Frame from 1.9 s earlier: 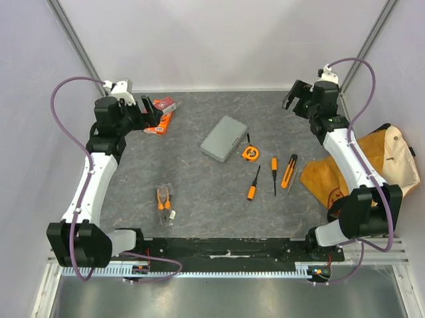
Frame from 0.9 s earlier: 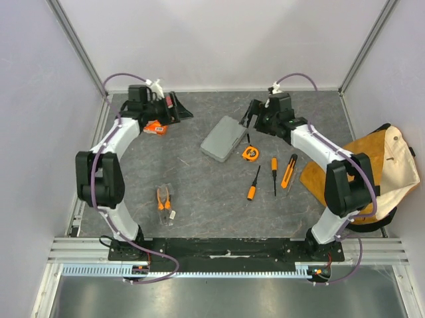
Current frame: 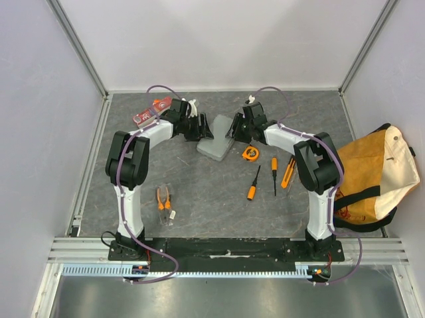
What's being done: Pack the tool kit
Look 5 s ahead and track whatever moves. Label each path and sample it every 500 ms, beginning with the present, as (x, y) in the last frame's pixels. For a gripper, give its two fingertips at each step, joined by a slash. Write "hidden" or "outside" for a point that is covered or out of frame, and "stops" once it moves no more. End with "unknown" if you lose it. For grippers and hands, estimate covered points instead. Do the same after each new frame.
grey plastic tool case: (218, 138) (209, 148) (207, 151) (206, 155) (206, 155) (207, 155) (207, 155) (207, 155) (208, 156) stops
robot's left gripper: (201, 140)/(213, 138) (194, 155)/(203, 153) (185, 154)/(201, 150) (189, 156)/(201, 152) (192, 156)/(200, 153) (192, 155)/(199, 153) stops
robot's right gripper: (226, 137)/(234, 139) (218, 147)/(224, 148) (217, 154)/(229, 154) (223, 151)/(226, 151) (220, 151)/(223, 152) (221, 149)/(224, 149) (223, 150)/(227, 150) (222, 151)/(225, 151) (223, 151)/(225, 151) (227, 151)/(228, 151) (248, 155)/(249, 155)

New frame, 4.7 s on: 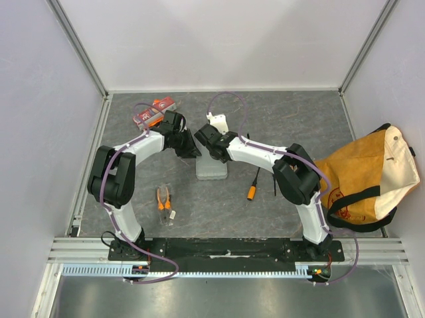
grey plastic tool case: (211, 157) (210, 157) (210, 156) (210, 156) (210, 156) (209, 157) (210, 158) (213, 158) (217, 157) (220, 156) (222, 156)
robot's left gripper: (196, 157)/(199, 155) (195, 157)/(198, 155) (194, 157)/(198, 155) (194, 157)/(198, 155) (193, 157)/(198, 155) (189, 157)/(196, 154) (191, 144)/(203, 141) (203, 138)/(217, 135) (202, 141)/(216, 138) (202, 142)/(217, 139) (204, 136)/(218, 133)
robot's right gripper: (229, 151)/(230, 151) (245, 151)/(248, 150) (227, 149)/(237, 147) (225, 151)/(232, 150) (226, 153)/(230, 153) (224, 153)/(224, 153) (226, 150)/(226, 150) (225, 144)/(225, 144) (225, 143)/(225, 143) (228, 143)/(228, 143) (229, 142)/(229, 142)

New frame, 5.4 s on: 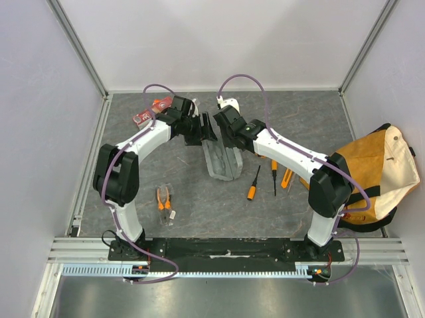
grey plastic tool case: (222, 157) (221, 155) (206, 158) stops
orange-handled pliers: (164, 204) (164, 204) (164, 204) (164, 204) (164, 204) (164, 204) (167, 202) (171, 176) (182, 155) (185, 158) (184, 160)
robot's left gripper: (202, 143)/(216, 139) (193, 150)/(205, 147) (173, 160)/(186, 154) (163, 159)/(181, 152) (149, 190)/(164, 184) (153, 198)/(161, 194) (158, 196)/(158, 196) (162, 161)/(162, 161) (179, 143)/(179, 143) (178, 152)/(178, 152) (178, 152)/(178, 152)
robot's right gripper: (230, 140)/(230, 140) (244, 144)/(244, 144) (234, 154)/(240, 153) (235, 140)/(251, 140) (235, 140)/(248, 140) stops

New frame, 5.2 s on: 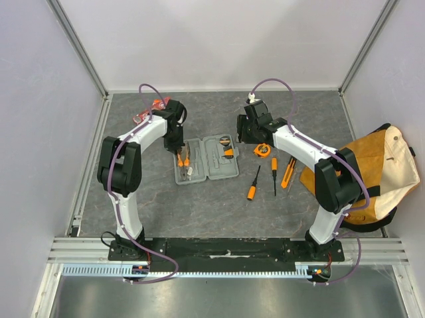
robot's left gripper: (178, 153)/(179, 153) (175, 151)/(179, 150) (173, 152)/(176, 152) (172, 150)/(173, 150) (174, 145)/(175, 145) (179, 150)/(179, 150) (179, 153)/(179, 153) (176, 148)/(177, 148) (175, 153)/(177, 152) stops
robot's right gripper: (236, 140)/(248, 140) (229, 139)/(242, 139) (197, 147)/(205, 144) (188, 151)/(192, 149) (188, 154)/(191, 153) (188, 154)/(191, 153) (188, 154)/(192, 153) (188, 154)/(192, 153) (187, 155)/(192, 153) (187, 155)/(190, 153) (186, 155)/(187, 155)

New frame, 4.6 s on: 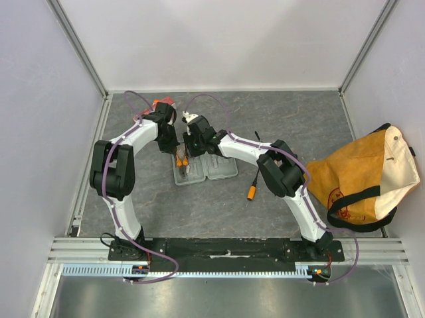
orange-handled screwdriver: (254, 184) (254, 184) (254, 184) (254, 184) (254, 184) (254, 184) (254, 184) (253, 183) (238, 170) (208, 163) (199, 162)
robot's left gripper: (176, 154)/(176, 154) (176, 154)/(176, 154) (177, 154)/(177, 154) (177, 154)/(177, 154) (173, 132)/(175, 131) (161, 122)/(181, 119) (172, 122)/(188, 119) (173, 129)/(188, 126) (171, 130)/(186, 128) (169, 134)/(183, 131) (168, 133)/(182, 131)
robot's right gripper: (186, 155)/(190, 154) (186, 155)/(187, 155) (187, 155)/(187, 155) (187, 154)/(187, 154) (194, 144)/(196, 143) (245, 146)/(256, 147) (251, 174)/(262, 174) (252, 184)/(255, 184) (237, 166)/(238, 166) (206, 161)/(207, 161) (197, 158)/(198, 158)

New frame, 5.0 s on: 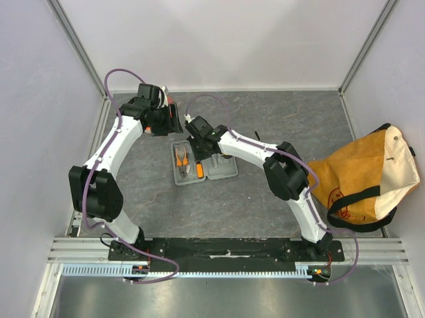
robot's left gripper: (168, 133)/(182, 131) (169, 134)/(183, 131) (177, 133)/(185, 131) (194, 140)/(197, 139) (198, 143)/(199, 143) (197, 141)/(197, 141) (197, 145)/(197, 145) (197, 145)/(197, 145) (198, 146)/(198, 146) (196, 136)/(203, 134) (182, 125)/(194, 121)
robot's right gripper: (197, 159)/(198, 159) (197, 162)/(201, 160) (199, 160)/(203, 159) (203, 159)/(206, 158) (200, 159)/(202, 159) (200, 163)/(203, 162) (201, 163)/(202, 163) (201, 163)/(201, 163) (202, 162)/(202, 162) (204, 149)/(211, 148) (255, 139)/(268, 141)

